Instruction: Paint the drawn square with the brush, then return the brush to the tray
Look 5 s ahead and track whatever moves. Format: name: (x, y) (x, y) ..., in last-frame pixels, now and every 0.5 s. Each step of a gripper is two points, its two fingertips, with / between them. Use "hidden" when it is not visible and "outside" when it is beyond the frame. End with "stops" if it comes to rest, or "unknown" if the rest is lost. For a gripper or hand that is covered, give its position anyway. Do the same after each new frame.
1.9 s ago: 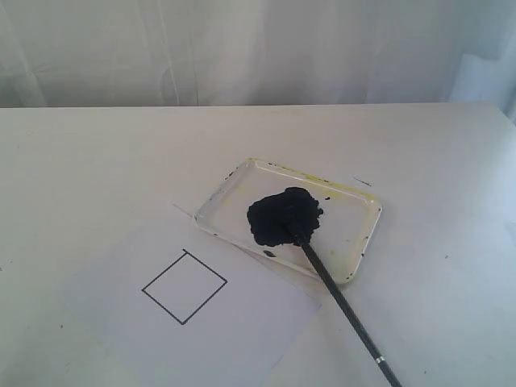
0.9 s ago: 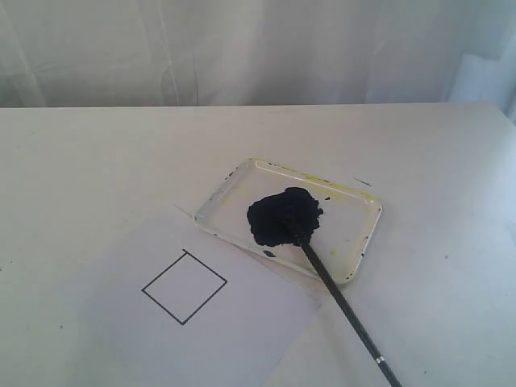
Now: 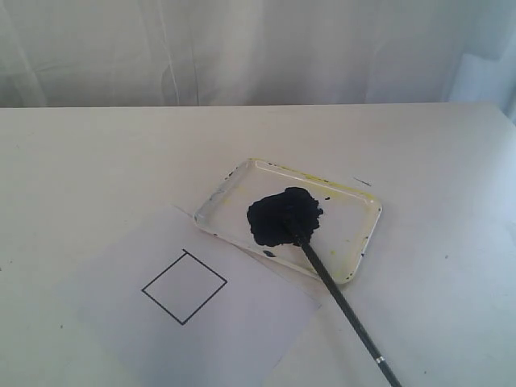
robot's left gripper: outside outside (34, 160)/(57, 186) (105, 185)/(122, 230) (136, 190)/(138, 238) (139, 207)/(139, 255) (142, 205)/(148, 252) (144, 212)/(151, 258) stops
robot's right gripper: outside outside outside outside outside (462, 103)/(462, 103) (402, 130)/(429, 120) (398, 144)/(424, 134) (385, 189)/(409, 181) (350, 248)/(379, 232) (340, 303)/(370, 288)

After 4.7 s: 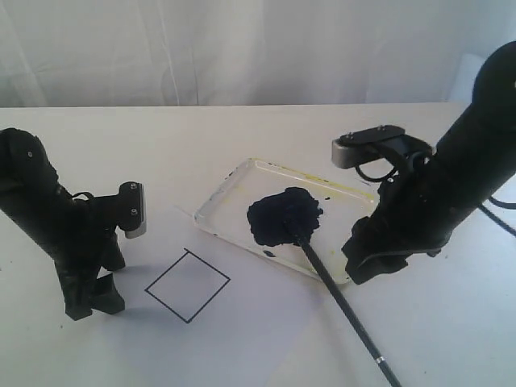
long black paintbrush: (343, 303) (343, 303) (343, 303) (343, 303) (343, 299) (345, 280) (347, 262) (339, 267) (322, 279) (302, 290) (290, 299)
robot's right gripper: (349, 277)/(381, 261) (337, 314)/(366, 300) (334, 317)/(362, 304) (335, 326)/(362, 314) (336, 331)/(362, 319) (347, 329)/(355, 325) (358, 298)/(367, 293) (344, 281)/(352, 276) (328, 300)/(335, 292) (305, 314)/(311, 304) (300, 315)/(305, 306)

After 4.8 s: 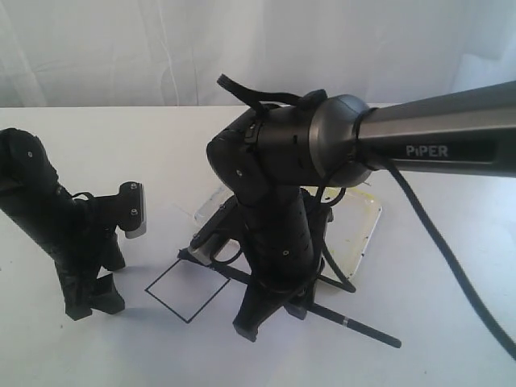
long black paintbrush: (289, 298) (290, 301) (290, 303) (292, 304) (304, 310) (315, 320) (326, 327) (336, 335) (338, 332) (318, 314) (282, 317)
robot's right gripper: (299, 315)/(305, 305) (299, 316)/(305, 306) (300, 319)/(306, 309) (300, 318)/(306, 309) (312, 327)/(318, 318) (326, 343)/(332, 333) (337, 354)/(343, 344) (346, 358)/(351, 347) (356, 356)/(361, 345) (330, 340)/(336, 330) (295, 340)/(302, 330)

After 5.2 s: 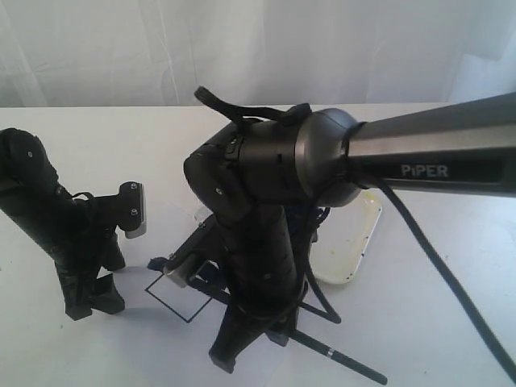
long black paintbrush: (267, 321) (266, 335) (267, 338) (269, 341) (269, 343) (269, 343) (272, 345) (281, 350) (288, 355) (292, 358) (297, 361)
robot's right gripper: (281, 341)/(287, 331) (277, 352)/(283, 342) (281, 358)/(286, 347) (281, 358)/(287, 347) (281, 360)/(287, 349) (281, 360)/(287, 349) (283, 362)/(289, 351) (295, 371)/(300, 360) (302, 376)/(308, 365) outside/(324, 376) (317, 385)/(323, 374)

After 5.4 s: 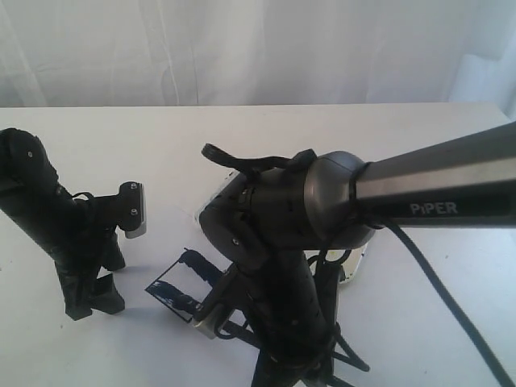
long black paintbrush: (300, 364) (312, 362) (317, 347) (303, 322) (290, 312) (274, 293) (277, 300) (279, 307) (281, 290) (278, 300) (279, 299)
white paper with drawn square: (192, 300) (194, 296) (197, 290) stops
robot's right gripper: outside/(324, 377) outside (342, 378)/(347, 366) (322, 345)/(328, 333) (309, 334)/(313, 322) (298, 310)/(301, 299) (302, 322)/(305, 311) (304, 323)/(306, 312) (304, 306)/(307, 295) (299, 319)/(302, 308) (303, 309)/(305, 299)

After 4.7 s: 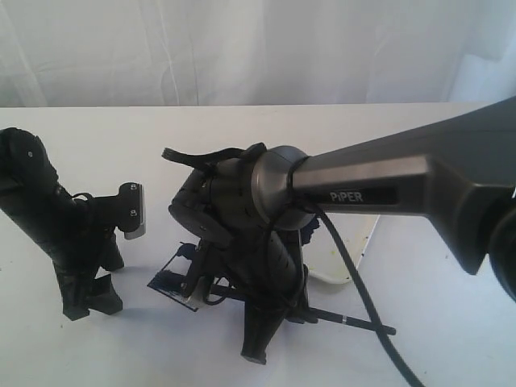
long black paintbrush: (277, 304) (280, 295) (273, 309) (280, 298) (281, 307) (291, 295) (291, 294) (290, 293) (277, 304) (292, 287) (288, 295)
robot's right gripper: (299, 320)/(301, 309) (303, 308)/(306, 297) (296, 326)/(299, 315) (302, 312)/(305, 302) (300, 324)/(303, 314) (311, 312)/(314, 302) (302, 325)/(305, 314) (312, 312)/(315, 302) (303, 320)/(305, 310) (313, 306)/(316, 296) (313, 308)/(316, 298)

